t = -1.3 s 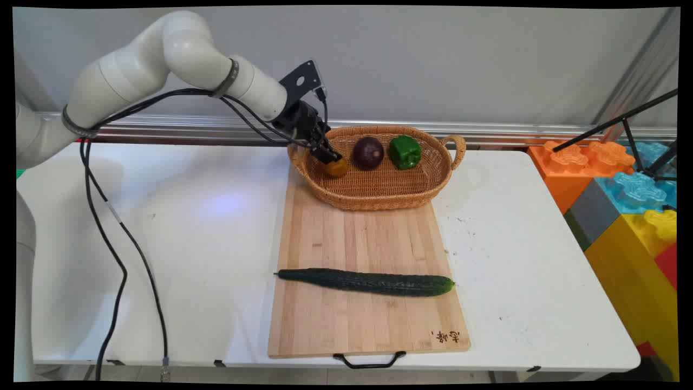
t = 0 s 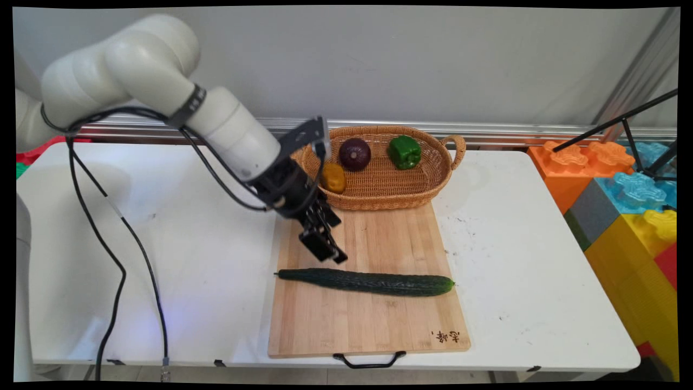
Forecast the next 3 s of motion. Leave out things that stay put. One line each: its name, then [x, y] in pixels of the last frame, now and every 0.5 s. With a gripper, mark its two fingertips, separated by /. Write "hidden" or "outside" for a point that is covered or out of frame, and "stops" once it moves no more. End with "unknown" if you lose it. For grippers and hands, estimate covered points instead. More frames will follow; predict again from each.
long green cucumber: [367, 283] [367, 283] [367, 282] [374, 269] [393, 219] [410, 163] [413, 158]
black robot gripper: [342, 260]/[337, 222] [352, 284]/[352, 245] [362, 292]/[364, 265] [372, 278]/[374, 260] [389, 228]/[389, 212] [403, 173]/[401, 156] [408, 168]/[405, 152]

